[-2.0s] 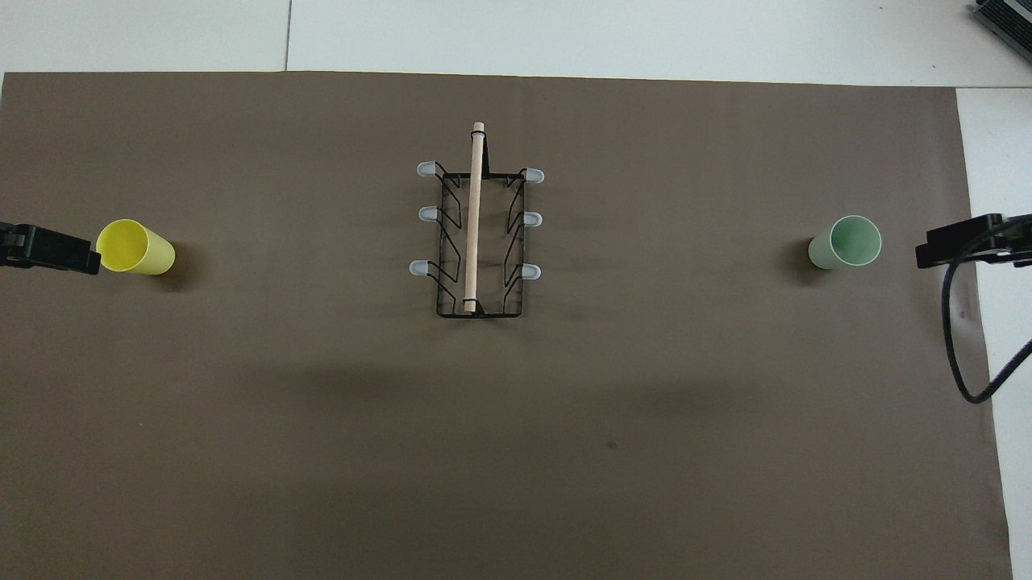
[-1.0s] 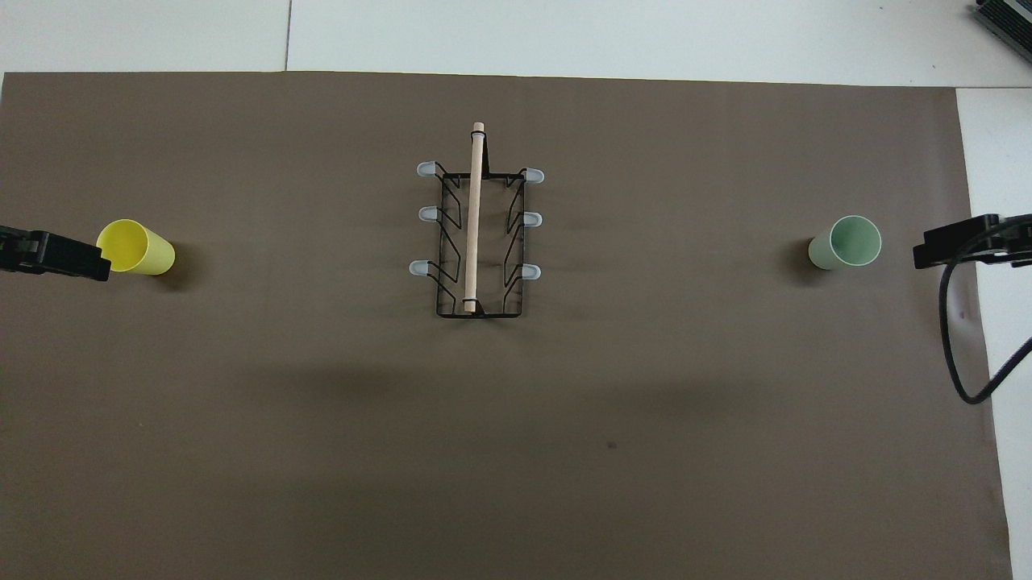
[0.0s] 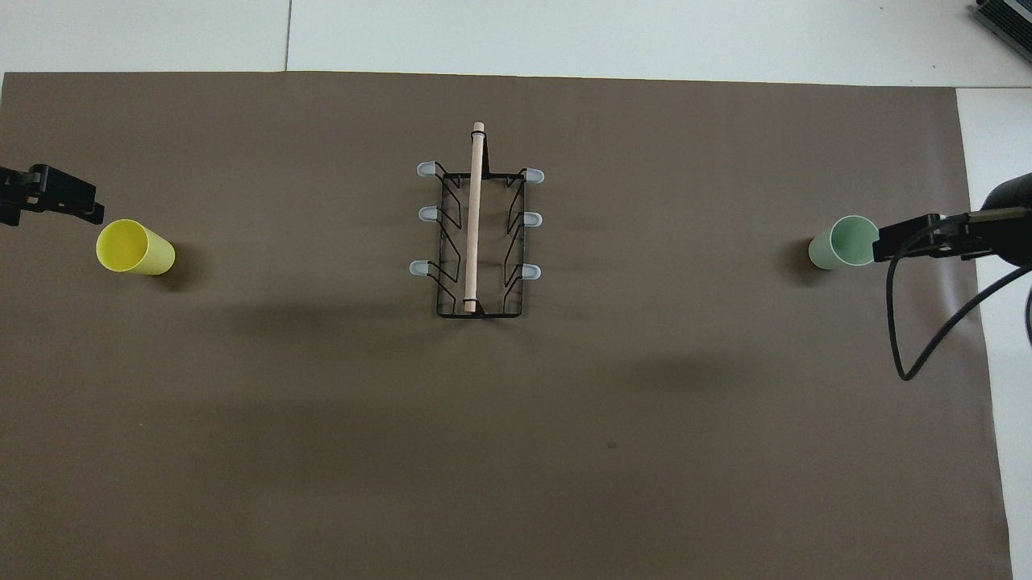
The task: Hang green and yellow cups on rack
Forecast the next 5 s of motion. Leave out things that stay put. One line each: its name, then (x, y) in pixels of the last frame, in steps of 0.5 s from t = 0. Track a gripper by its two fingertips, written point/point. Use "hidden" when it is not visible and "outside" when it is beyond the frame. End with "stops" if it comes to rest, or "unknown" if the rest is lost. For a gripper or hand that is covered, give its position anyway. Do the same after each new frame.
robot's left gripper: (93, 212)/(15, 215) (87, 186)/(26, 205) (98, 177)/(49, 209) (105, 186)/(73, 232) (105, 189)/(95, 242) (115, 204)/(110, 257) (135, 228)/(136, 282) (146, 239)/(151, 292) (151, 239)/(159, 292) (155, 239)/(163, 293) (163, 240)/(169, 291)
robot's right gripper: (964, 250)/(881, 252) (899, 248)/(824, 254) (865, 243)/(798, 265) (850, 241)/(799, 288) (868, 230)/(847, 295) (838, 226)/(834, 289) (809, 221)/(817, 279) (804, 222)/(814, 278) (816, 227)/(827, 282) (827, 229)/(841, 282) (832, 224)/(851, 276)

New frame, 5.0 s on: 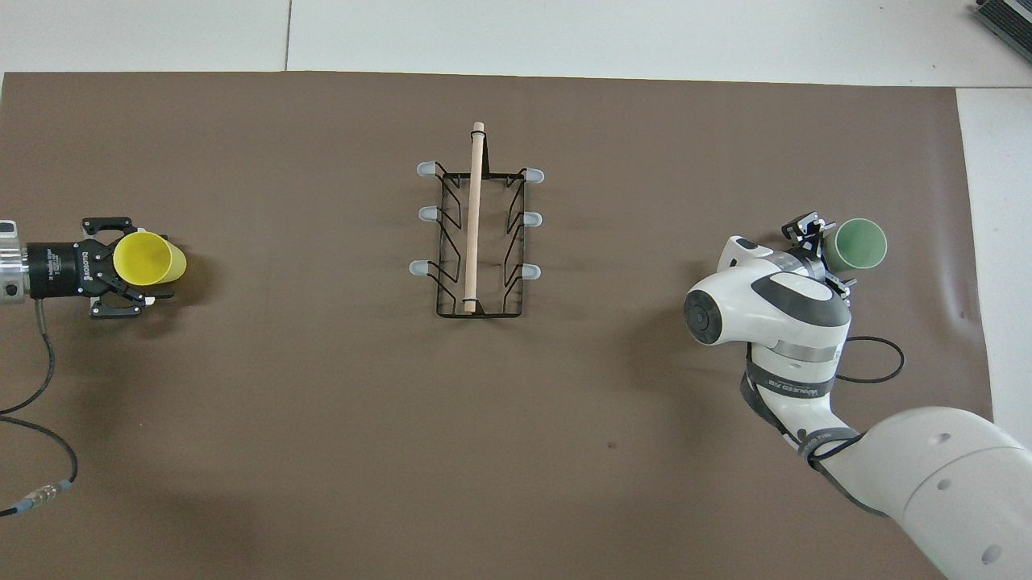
yellow cup: (148, 259) (150, 251) (113, 219) (91, 210) (130, 209) (215, 197) (289, 185) (344, 177) (351, 156) (350, 148) (325, 125)
pale green cup: (853, 246) (856, 245) (860, 245) (856, 244) (850, 242) hidden hidden (695, 257) (665, 234) (623, 215) (571, 248)
robot's left gripper: (163, 240)/(170, 291) (165, 233)/(171, 274) (133, 192)/(141, 238) (106, 180)/(109, 232) (146, 182)/(131, 232) (225, 160)/(201, 207) (326, 145)/(294, 183) (366, 154)/(328, 185) (378, 139)/(335, 158) (375, 131)/(336, 152) (338, 96)/(308, 121)
robot's right gripper: (833, 224)/(852, 275) (836, 219)/(859, 269) (845, 226)/(860, 260) (839, 225)/(855, 259) (832, 221)/(843, 258) (796, 230)/(794, 270) (738, 240)/(725, 281) (687, 239)/(667, 279) (658, 214)/(635, 254) (617, 190)/(588, 230) (551, 233)/(516, 270)

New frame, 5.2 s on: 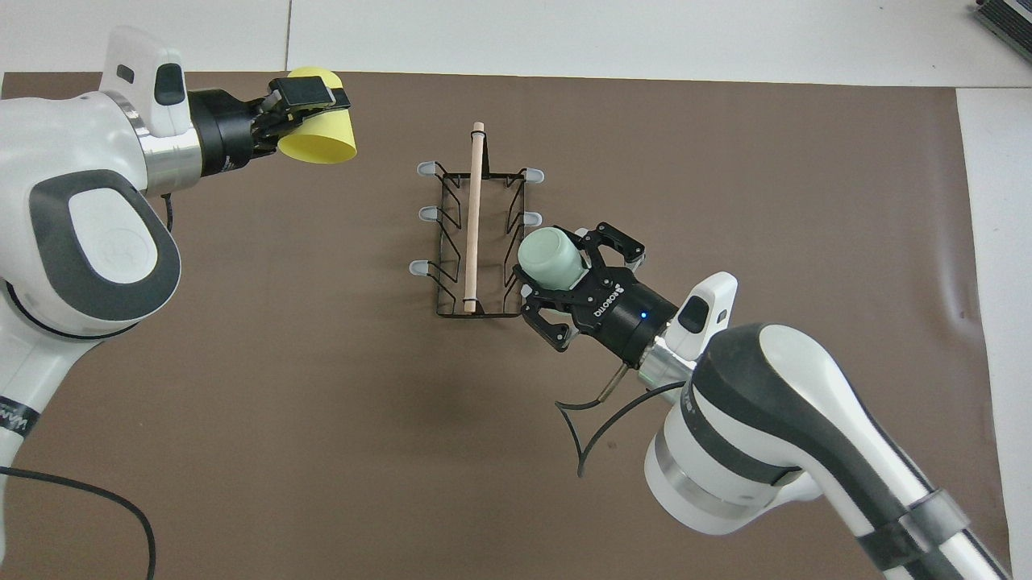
yellow cup: (316, 118) (333, 149) (348, 176) (369, 193) (377, 209) (394, 220) (405, 236) (419, 257) (432, 275) stops
pale green cup: (553, 259) (547, 250) (541, 254) (533, 260) (526, 267) stops
robot's left gripper: (342, 97)/(313, 122) (357, 130)/(333, 149) (371, 158)/(343, 172) (393, 177)/(361, 189) (402, 197)/(364, 210) (419, 207)/(380, 218) (428, 226)/(389, 236) (449, 260)/(411, 270) (452, 261)/(401, 274) (449, 250)/(396, 264) (406, 196)/(360, 215)
robot's right gripper: (551, 231)/(516, 268) (543, 218)/(509, 256) (542, 223)/(511, 260) (528, 228)/(498, 265) (520, 235)/(492, 270) (531, 230)/(492, 281) (547, 233)/(506, 279) (553, 223)/(509, 267) (555, 231)/(506, 272) (579, 231)/(522, 270) (599, 212)/(543, 257)

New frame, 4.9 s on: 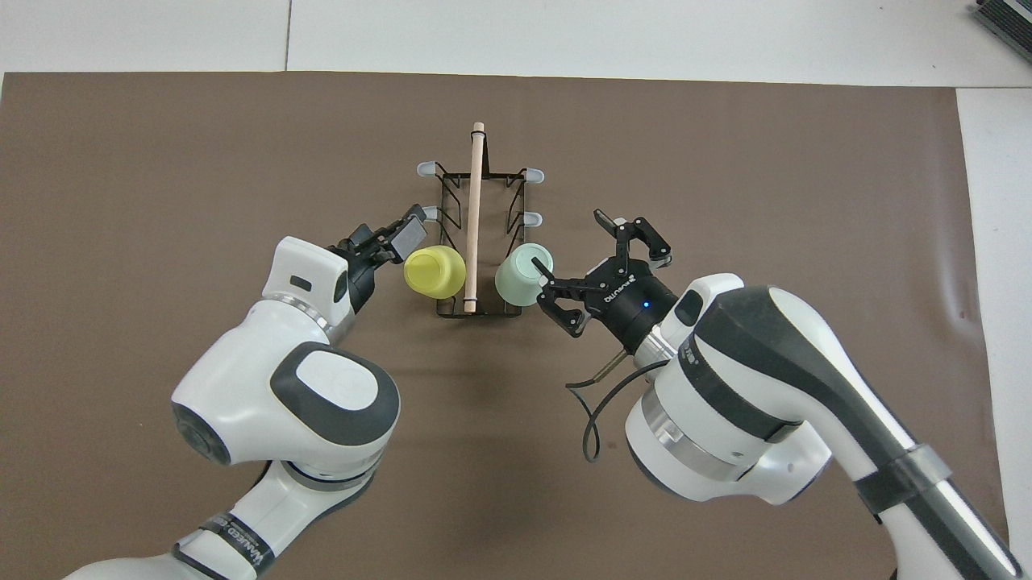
robot's left gripper: (413, 204)/(365, 223) (327, 146)/(288, 165) (257, 141)/(218, 152) (203, 160)/(145, 156) (158, 189)/(81, 175) (147, 254)/(67, 238) (137, 283)/(54, 273) (127, 297)/(44, 287) stops
robot's right gripper: (595, 216)/(539, 260) (607, 206)/(551, 252) (607, 200)/(553, 250) (616, 188)/(570, 245) (626, 199)/(568, 237) (604, 202)/(550, 217) (593, 188)/(544, 191) (594, 174)/(543, 184) (596, 164)/(544, 179) (646, 164)/(596, 183) (734, 242)/(685, 264)

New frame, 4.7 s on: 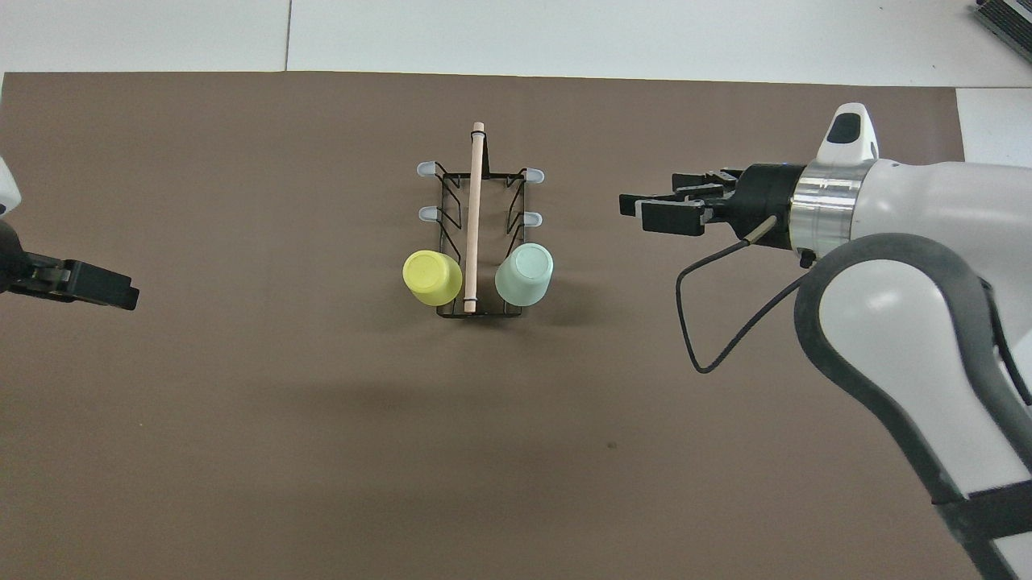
robot's left gripper: (127, 298)/(44, 288) (127, 298)/(44, 288) (122, 295)/(37, 284) (112, 287)/(25, 276) stops
robot's right gripper: (671, 182)/(622, 201) (763, 271)/(711, 293) (886, 336)/(822, 356) (979, 397)/(903, 417) (991, 390)/(912, 410) (988, 357)/(911, 379) (982, 307)/(905, 321) (996, 306)/(919, 315) (995, 306)/(919, 315) (990, 300)/(914, 310) (976, 291)/(901, 301)

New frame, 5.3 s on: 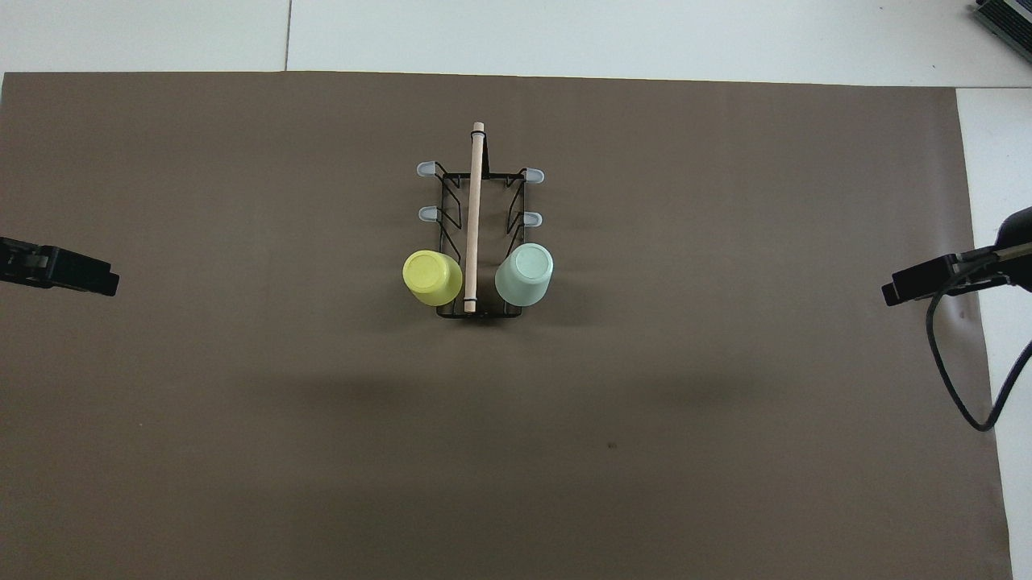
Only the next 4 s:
robot's right gripper: (968, 283)/(893, 295) (962, 281)/(885, 295) (958, 278)/(882, 292) (957, 276)/(881, 290) (946, 276)/(870, 291) (943, 275)/(867, 291) (939, 276)/(861, 287) (944, 274)/(866, 285) (966, 261)/(881, 265)

